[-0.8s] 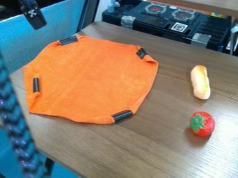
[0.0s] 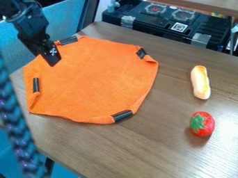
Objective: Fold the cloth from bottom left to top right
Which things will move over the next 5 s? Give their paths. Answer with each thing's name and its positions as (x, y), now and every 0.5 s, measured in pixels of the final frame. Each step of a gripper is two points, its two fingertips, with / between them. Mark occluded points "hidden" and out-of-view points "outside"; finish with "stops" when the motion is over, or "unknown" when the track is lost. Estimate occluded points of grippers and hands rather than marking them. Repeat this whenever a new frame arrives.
orange cloth with black tape: (90, 79) (90, 79) (90, 79) (90, 79) (90, 79) (90, 79) (91, 79) (98, 73) (104, 68) (109, 64) (112, 60)
black robot gripper: (55, 65)/(38, 53) (53, 73)/(32, 65) (52, 80)/(25, 77) (51, 86)/(22, 85) (50, 91)/(21, 89) (42, 93)/(27, 91) (42, 85)/(33, 84) (56, 56)/(50, 56) (86, 39)/(80, 39) (116, 30)/(111, 31) (136, 30)/(133, 32)

